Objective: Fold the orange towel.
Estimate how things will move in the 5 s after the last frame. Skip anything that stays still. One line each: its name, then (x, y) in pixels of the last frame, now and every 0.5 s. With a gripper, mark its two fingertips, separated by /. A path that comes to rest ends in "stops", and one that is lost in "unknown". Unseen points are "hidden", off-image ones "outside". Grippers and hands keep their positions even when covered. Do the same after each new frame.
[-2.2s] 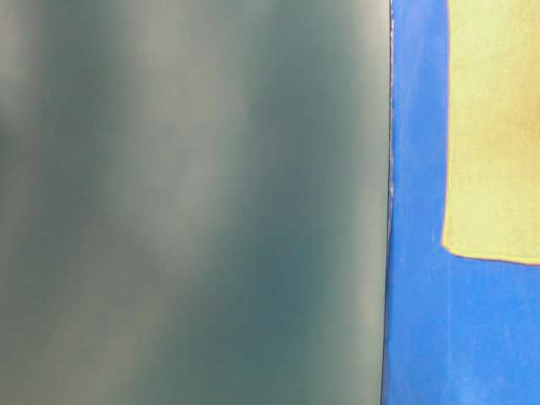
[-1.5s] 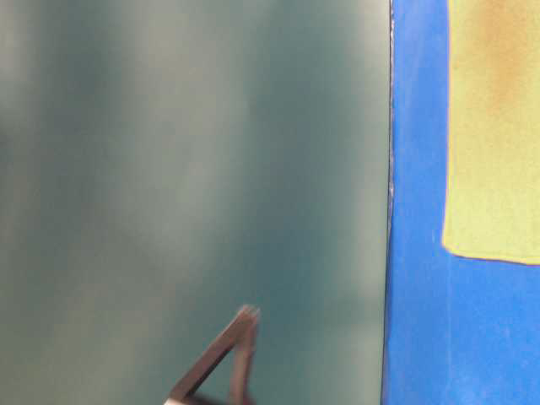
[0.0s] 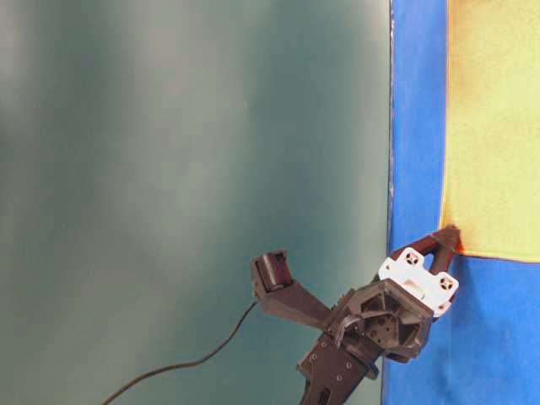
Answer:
orange towel: (494, 131) (493, 130) (493, 129) (506, 129) (528, 134) (532, 139) (532, 139) (532, 139) (533, 129) (534, 122) (534, 123)
left gripper: (451, 225)/(457, 229) (454, 229)/(462, 233) (458, 233)/(466, 238) (491, 246)/(497, 251) (537, 267)/(538, 273) (538, 277)/(538, 292) (538, 267)/(538, 306) (488, 246)/(512, 265) (489, 243)/(522, 239) (513, 249)/(538, 245) (523, 250)/(538, 250)

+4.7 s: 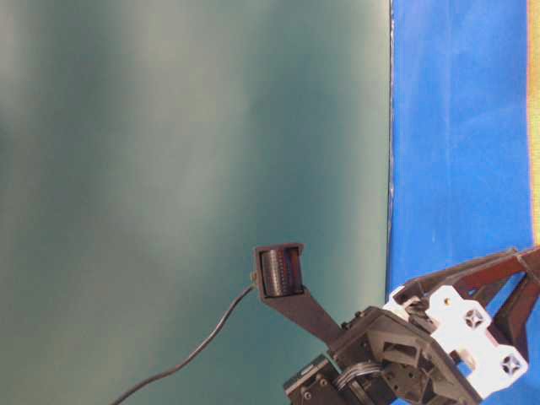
orange towel: (534, 122) (534, 124) (521, 128) (491, 135) (461, 141) (424, 123) (429, 130) (445, 89) (460, 51) (467, 118) (469, 144)
left gripper: (514, 250)/(538, 248) (528, 250)/(538, 251) (513, 252)/(516, 256) (455, 257)/(461, 263) (397, 259)/(406, 268) (346, 186)/(356, 194) (332, 120)/(346, 127) (376, 59)/(389, 63) (421, 3)/(433, 3) (487, 143)/(501, 153) (510, 182)/(525, 193)
right gripper: outside outside outside outside outside (317, 72)/(322, 68) (298, 140)/(303, 135) (315, 107)/(320, 102) (332, 78)/(337, 74) (353, 166)/(359, 162) (353, 195)/(358, 192)

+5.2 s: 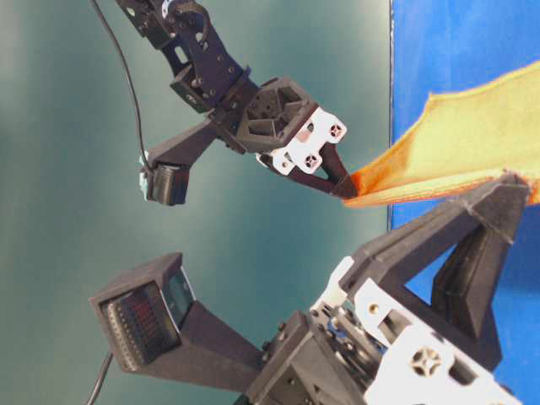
orange towel: (468, 145) (474, 162) (484, 177) (484, 177) (484, 177) (484, 177) (485, 177) (486, 177) (487, 178) (474, 177) (468, 177)
left gripper: (511, 173)/(526, 183) (483, 196)/(532, 200) (421, 266)/(471, 292) (316, 310)/(336, 327) (302, 330)/(320, 341) (310, 263)/(321, 268) (363, 231)/(371, 236) (425, 224)/(433, 227) (435, 226)/(442, 229) (403, 224)/(408, 227) (396, 231)/(402, 235)
right gripper: (350, 199)/(356, 196) (354, 193)/(361, 188) (341, 149)/(348, 144) (317, 67)/(326, 62) (326, 23)/(339, 13) (337, 63)/(344, 58) (379, 101)/(385, 96) (431, 122)/(437, 117) (440, 125)/(446, 121) (412, 121)/(417, 118) (398, 118)/(404, 114)

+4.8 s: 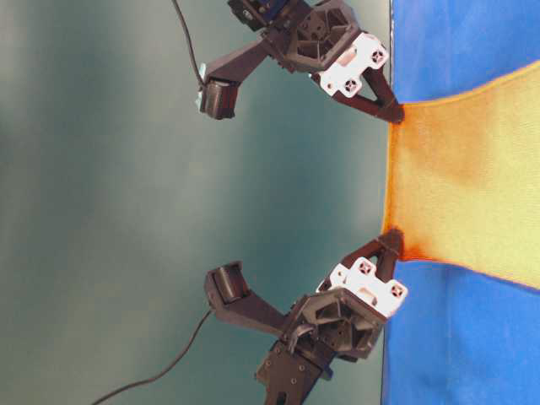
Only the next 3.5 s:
orange towel: (468, 177) (468, 177) (492, 173) (499, 174) (506, 175) (514, 175) stops
left gripper: (395, 229)/(401, 232) (397, 235)/(404, 240) (462, 251)/(471, 257) (451, 271)/(471, 286) (441, 291)/(471, 314) (430, 311)/(471, 342) outside outside
right gripper: (397, 123)/(403, 119) (400, 111)/(406, 105) (450, 82)/(458, 75) (438, 72)/(451, 61) (425, 61)/(445, 47) (412, 51)/(438, 33) outside outside

